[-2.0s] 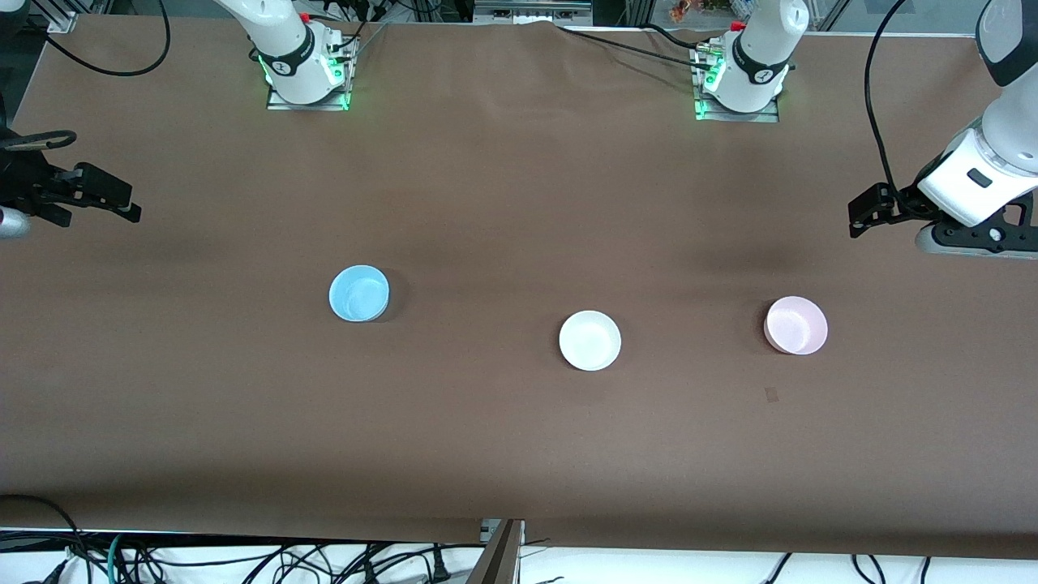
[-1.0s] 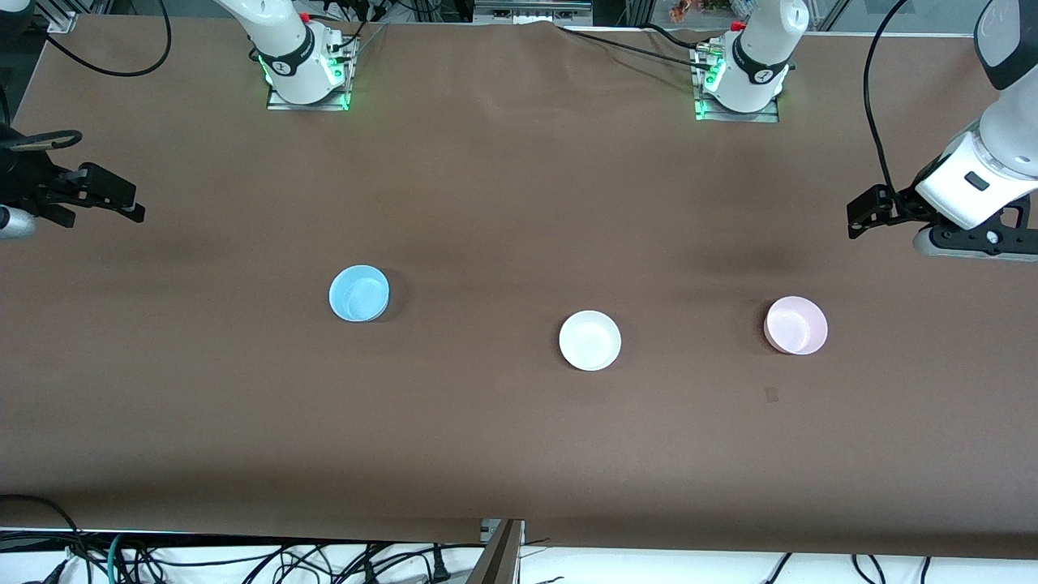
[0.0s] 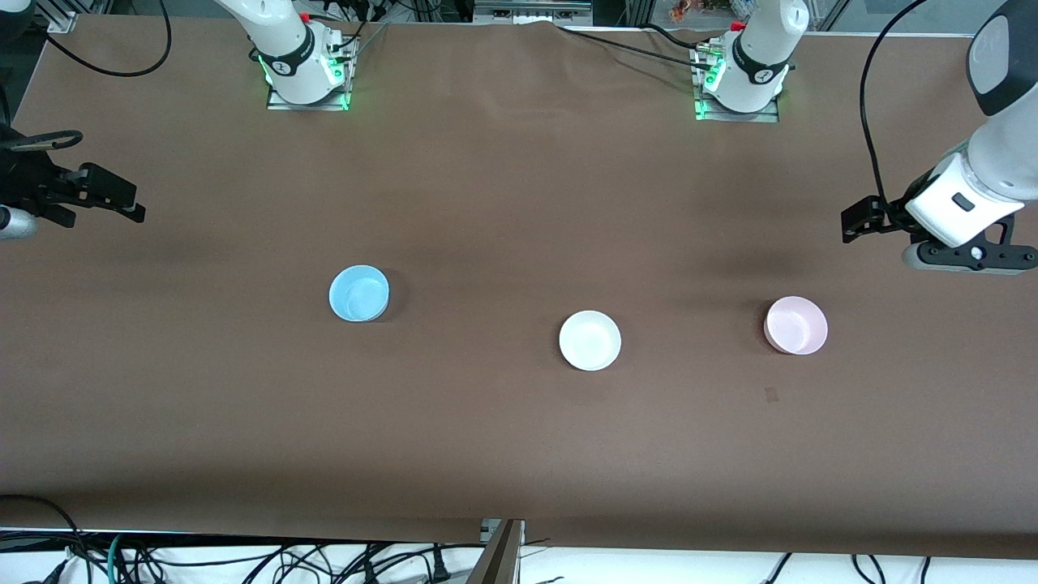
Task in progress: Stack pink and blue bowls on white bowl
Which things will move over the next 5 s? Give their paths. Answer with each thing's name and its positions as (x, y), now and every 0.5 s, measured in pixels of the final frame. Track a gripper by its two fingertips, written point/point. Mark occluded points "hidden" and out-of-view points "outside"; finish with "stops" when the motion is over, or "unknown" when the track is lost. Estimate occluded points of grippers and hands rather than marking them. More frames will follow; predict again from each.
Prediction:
pink bowl: (796, 324) (796, 324) (796, 324) (796, 324) (796, 324) (786, 325) (729, 327) (671, 330) (621, 333) (596, 334) (587, 333)
robot's left gripper: (847, 236)/(910, 240) (884, 244)/(941, 249) (849, 292)/(897, 298) (823, 318)/(867, 325) (807, 322)/(838, 328) (819, 328)/(821, 329) (811, 327)/(812, 327) (736, 330)/(737, 331) (645, 331)/(647, 331) (622, 330)/(624, 330) (612, 326)/(613, 326)

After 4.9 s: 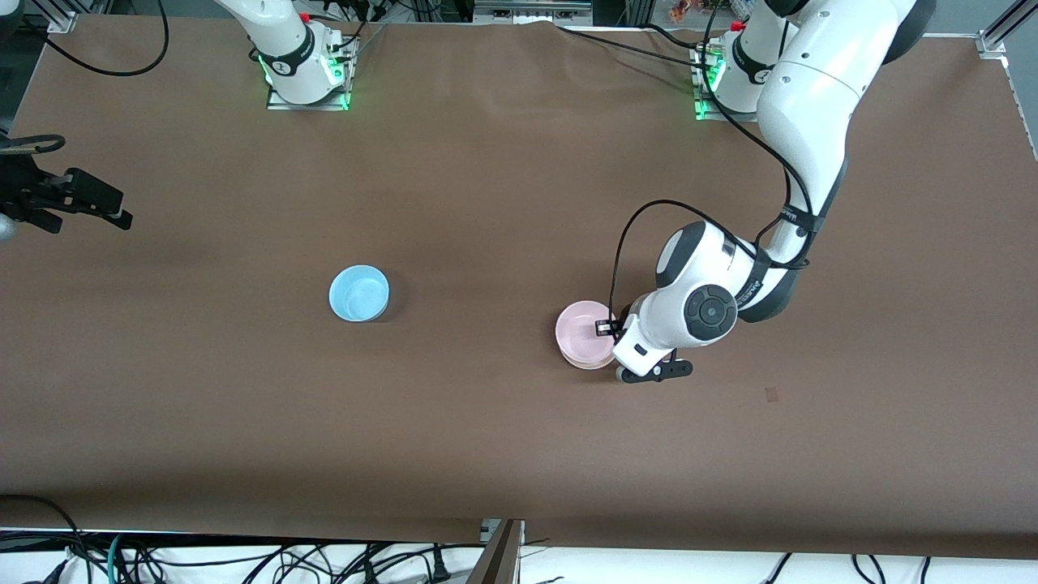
blue bowl: (358, 294) (358, 294) (358, 294) (358, 294) (358, 294) (358, 294) (358, 294) (359, 293) (363, 292) (366, 291) (401, 288)
robot's left gripper: (612, 326)/(613, 326) (610, 327)/(613, 327) (603, 336)/(635, 332) (671, 326)/(721, 319) (784, 304)/(842, 304) (850, 253)/(914, 260) (864, 248)/(931, 254) (868, 236)/(936, 243) (850, 235)/(918, 244) stops
robot's right gripper: (62, 226)/(126, 223) (135, 243)/(198, 232) (132, 247)/(195, 237) (124, 243)/(189, 234) (152, 248)/(212, 238) (220, 285)/(271, 279) (283, 321)/(327, 317) (302, 310)/(344, 305) (313, 300)/(345, 296) (333, 295)/(341, 294) (339, 299)/(340, 299)

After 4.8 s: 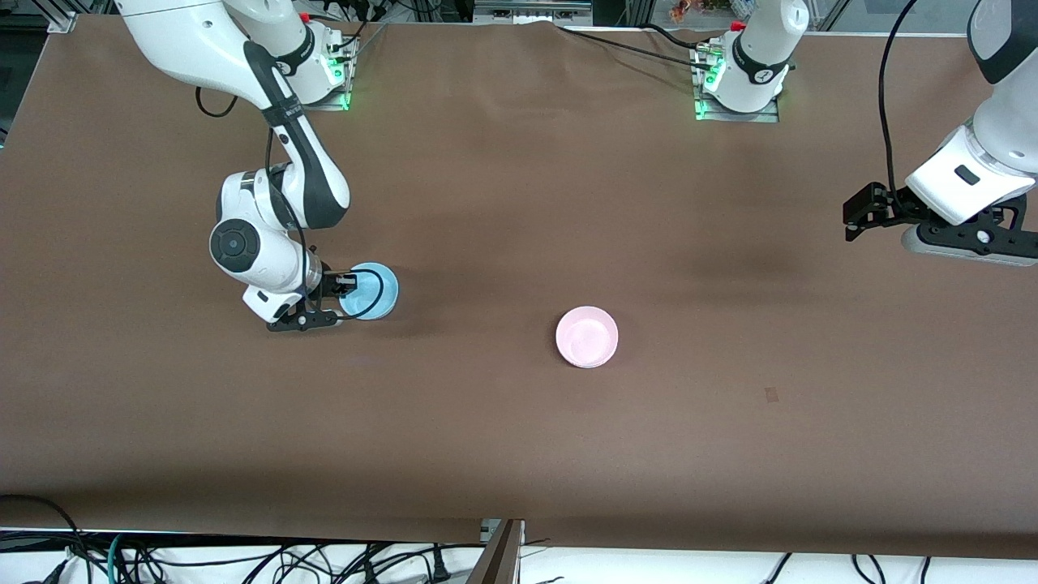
blue bowl: (368, 290) (435, 285) (502, 279) (544, 296) (571, 323) (585, 332) (586, 328) (584, 328) (586, 333) stops
robot's right gripper: (339, 294)/(340, 294) (349, 298)/(350, 298) (451, 274)/(452, 275) (539, 286)/(540, 287) (549, 320)/(550, 320) (558, 323)/(559, 323) (560, 319)/(561, 319) (559, 317)/(560, 318) (556, 320)/(568, 325) (547, 318)/(583, 335) (462, 304)/(507, 324)

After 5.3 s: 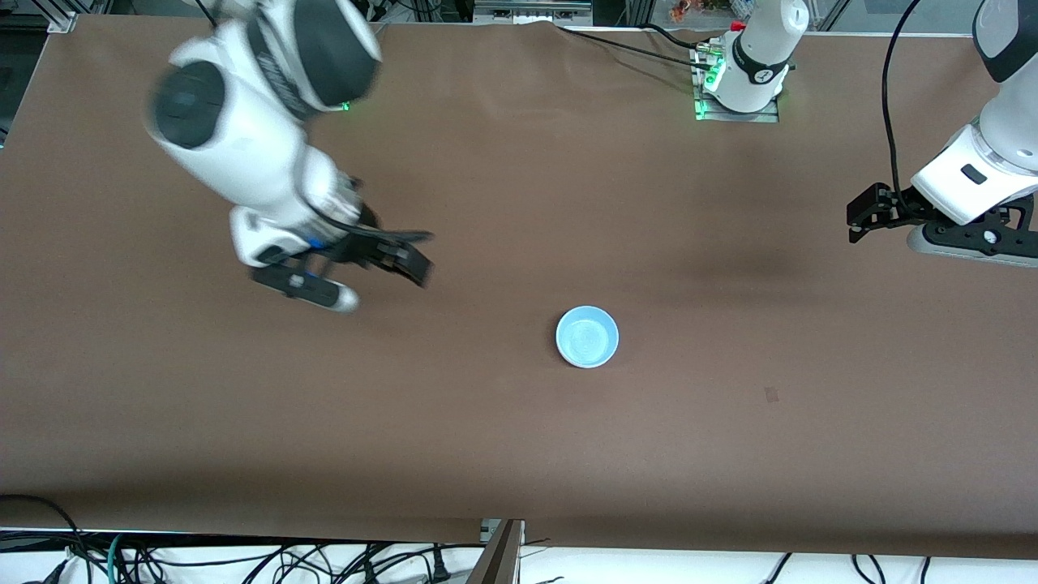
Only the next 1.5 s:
robot's right gripper: (370, 265)/(422, 281) (260, 216)/(313, 224) (204, 226)/(255, 234) (167, 233)/(223, 233)

